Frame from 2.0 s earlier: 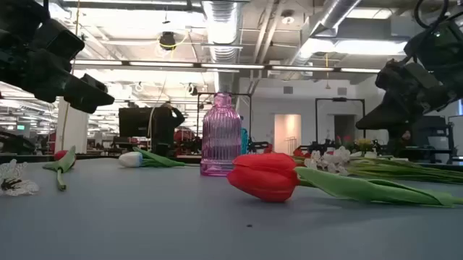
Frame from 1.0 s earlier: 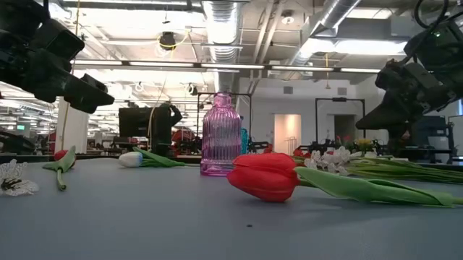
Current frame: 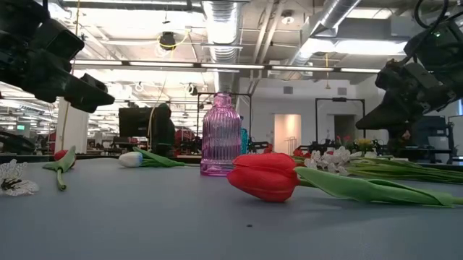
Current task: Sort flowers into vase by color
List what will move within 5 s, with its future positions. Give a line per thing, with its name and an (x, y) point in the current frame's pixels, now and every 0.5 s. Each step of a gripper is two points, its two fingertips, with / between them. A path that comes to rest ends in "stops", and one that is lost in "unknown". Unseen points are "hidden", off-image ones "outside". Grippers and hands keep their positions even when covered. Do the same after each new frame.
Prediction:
white blossom bunch: (383, 166) (383, 166) (383, 166) (383, 166) (383, 166) (383, 166) (385, 152) (387, 118) (349, 46) (270, 17) (252, 44)
robot's left gripper: (111, 102)/(94, 96) (122, 86)/(112, 74) (140, 68)/(135, 56) (159, 84)/(158, 78) (164, 80)/(164, 75) (164, 81)/(163, 76) stops
robot's right gripper: (358, 129)/(358, 130) (357, 128)/(357, 128) (339, 74)/(338, 75) (357, 72)/(357, 74) (420, 116)/(421, 117) (439, 159)/(443, 159) (457, 189)/(459, 185) outside (450, 27)/(449, 32) (260, 2)/(259, 4) (248, 50)/(248, 51)

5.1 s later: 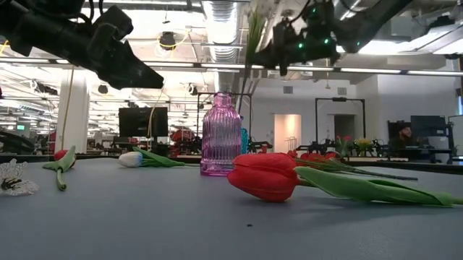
white blossom bunch: (252, 52) (252, 60) (255, 67) (255, 76) (256, 85) (257, 91) stops
blue and white tulip: (159, 159) (159, 159) (159, 159) (159, 159) (159, 159) (159, 159) (159, 159) (159, 159) (151, 159) (147, 159) (144, 159)
robot's left gripper: (162, 85)/(163, 81) (162, 86)/(162, 82) (161, 86)/(163, 83) (163, 89)/(166, 87) (163, 91)/(165, 89) (162, 92)/(164, 91) (162, 91)/(164, 90) (162, 92)/(165, 89) (162, 92)/(165, 89) (161, 94)/(163, 92) (169, 83)/(170, 77)
robot's right gripper: (247, 59)/(247, 60) (238, 69)/(239, 71) (246, 89)/(250, 97) (263, 92)/(267, 104) (288, 88)/(294, 96) (314, 100)/(325, 110) (291, 136)/(309, 142) (273, 169)/(294, 172) (289, 176)/(294, 176) (313, 132)/(313, 132) (307, 81)/(307, 81)

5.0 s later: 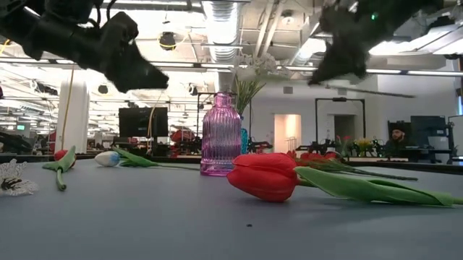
white tulip: (322, 82) (285, 61) (248, 39) (239, 31) (239, 26) (241, 20) stops
robot's left gripper: (169, 83)/(170, 77) (212, 39)/(211, 28) (234, 24)/(233, 13) (232, 5)/outside outside outside outside outside outside outside outside
robot's right gripper: (307, 81)/(307, 81) (245, 10)/(245, 11) (228, 18)/(228, 18) (228, 15)/(228, 15) (228, 8)/(228, 8) outside outside outside outside outside outside

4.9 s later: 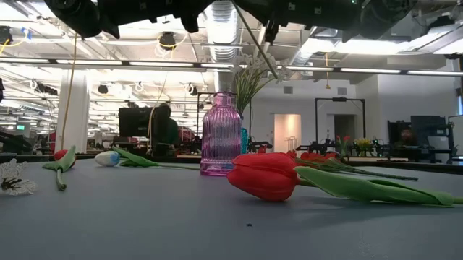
white tulip: (241, 17) (239, 20) (208, 22) (204, 34) (209, 49) (214, 62) (219, 74) (222, 84) (220, 88) stops
robot's left gripper: outside outside (210, 23)/(210, 23) (205, 35)/(205, 35) (218, 47)/(218, 47) (220, 60)/(220, 60) (228, 77)/(228, 77) (226, 83)/(227, 83) (222, 95)/(225, 92) (207, 95)/(209, 91) (180, 86)/(181, 81)
robot's right gripper: outside (230, 4)/(230, 12) (264, 18)/(262, 30) (281, 24)/(279, 34) (281, 22)/(279, 33) (281, 20)/(278, 31) (283, 14)/(279, 27) stops

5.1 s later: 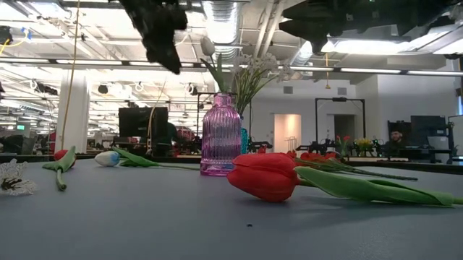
white blossom bunch: (14, 178) (14, 178) (14, 178) (14, 178) (15, 178) (15, 178) (16, 178) (16, 178) (17, 177) (21, 176) (56, 117)
robot's left gripper: (177, 71)/(178, 65) (164, 55)/(163, 48) (152, 103)/(152, 101) (155, 136)/(151, 135) (106, 107)/(92, 98) (63, 111)/(36, 102) (1, 150)/outside outside outside outside outside
robot's right gripper: (283, 14)/(280, 27) (285, 11)/(281, 26) (272, 24)/(270, 39) (266, 35)/(264, 49) (263, 44)/(263, 55) (262, 40)/(262, 50) stops

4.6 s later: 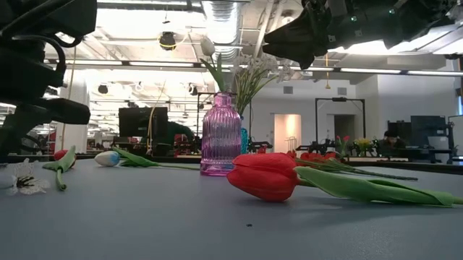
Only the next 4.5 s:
white blossom bunch: (22, 176) (61, 108) (100, 40) (166, 20) (215, 24) (231, 39) (233, 50) (235, 62) (235, 74) (235, 85)
red tulip: (61, 165) (71, 166) (81, 168) stops
robot's left gripper: outside outside (91, 60)/(91, 60) outside (215, 14)/(215, 14) (234, 45)/(234, 45) (234, 47)/(234, 47) (233, 63)/(233, 63) (231, 74)/(231, 74) (227, 84)/(231, 83)
robot's right gripper: (265, 40)/(263, 50) (265, 40)/(263, 50) (264, 39)/(263, 50) (265, 40)/(263, 51) (265, 42)/(264, 52) (267, 52)/(266, 61) stops

